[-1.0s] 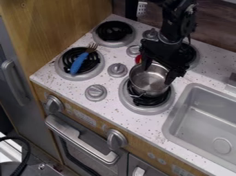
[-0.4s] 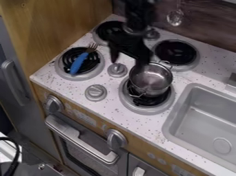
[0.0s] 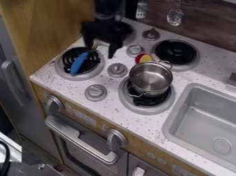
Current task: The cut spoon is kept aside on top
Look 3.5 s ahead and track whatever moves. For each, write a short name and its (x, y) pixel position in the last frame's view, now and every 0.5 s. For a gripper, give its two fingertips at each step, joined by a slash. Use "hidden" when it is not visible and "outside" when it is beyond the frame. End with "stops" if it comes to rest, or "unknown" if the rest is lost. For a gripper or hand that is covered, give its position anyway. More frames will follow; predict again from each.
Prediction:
blue-handled fork: (83, 59) (83, 59) (83, 59) (87, 59) (99, 50) (110, 39) (113, 39) (114, 40)
black robot gripper: (89, 49)/(110, 58) (77, 57)/(99, 64) (73, 62)/(92, 67) (81, 61)/(91, 65) (93, 51)/(103, 56) (105, 42)/(114, 45) (107, 42)/(117, 45) (101, 43)/(119, 48)

